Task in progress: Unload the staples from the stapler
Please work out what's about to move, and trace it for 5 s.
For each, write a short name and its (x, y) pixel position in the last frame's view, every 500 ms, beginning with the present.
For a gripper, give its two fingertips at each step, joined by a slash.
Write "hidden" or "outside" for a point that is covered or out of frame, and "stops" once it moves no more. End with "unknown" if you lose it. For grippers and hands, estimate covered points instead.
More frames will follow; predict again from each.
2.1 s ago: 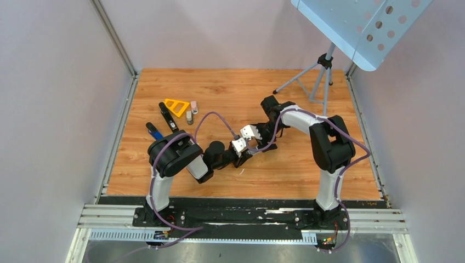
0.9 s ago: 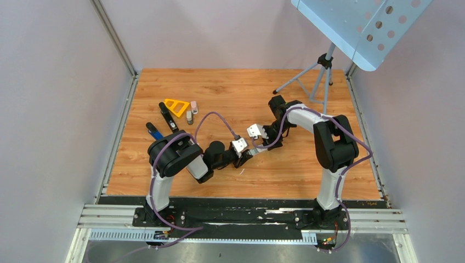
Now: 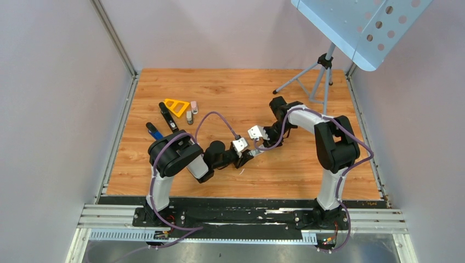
robot's left gripper: (252, 152)/(254, 156) (252, 152)/(254, 156) (253, 153)/(255, 157) (252, 153)/(254, 157) (253, 154)/(255, 158) (252, 152)/(254, 156) (252, 153)/(254, 157) (254, 152)/(256, 156) (252, 149)/(256, 156) (245, 142)/(254, 153) (234, 139)/(246, 147)
robot's right gripper: (268, 150)/(265, 143) (267, 151)/(264, 145) (267, 151)/(264, 146) (267, 151)/(264, 146) (267, 153)/(264, 148) (267, 154)/(264, 148) (266, 154)/(262, 148) (265, 155)/(261, 149) (266, 155)/(261, 144) (270, 146)/(269, 138) (275, 142)/(275, 141)

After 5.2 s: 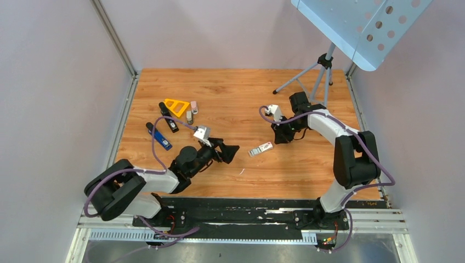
robot's left gripper: (224, 139)/(239, 145) (214, 146)/(229, 144) (224, 151)/(237, 148) (234, 152)/(243, 149) (244, 153)/(249, 151) (248, 153)/(251, 152) stops

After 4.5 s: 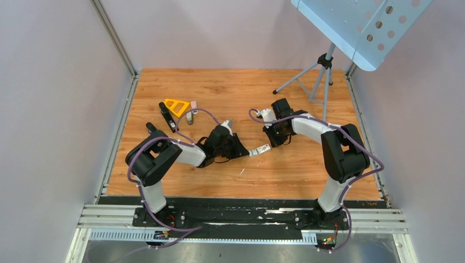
robot's left gripper: (247, 153)/(249, 153) (248, 153)/(250, 153) (250, 153)/(251, 152) (250, 153)/(251, 152) (250, 153)/(251, 152) (250, 153)/(252, 152) (246, 151)/(251, 150) (239, 148)/(244, 147) (242, 156)/(244, 156) (245, 157)/(246, 156) (246, 157)/(247, 156)

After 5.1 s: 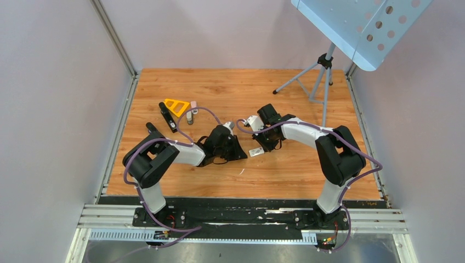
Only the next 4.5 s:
robot's left gripper: (246, 157)/(247, 157) (247, 157)/(248, 156) (249, 156)/(249, 156) (249, 156)/(250, 156) (236, 149)/(238, 149) (188, 108)/(210, 110) (174, 101)/(194, 100) (173, 102)/(193, 101) (171, 106)/(191, 104) (169, 106)/(189, 104)
robot's right gripper: (265, 151)/(265, 150) (264, 151)/(264, 151) (264, 151)/(264, 151) (263, 152)/(263, 151) (272, 145)/(273, 144) (276, 115)/(283, 98) (277, 116)/(286, 99) (276, 112)/(287, 99) stops

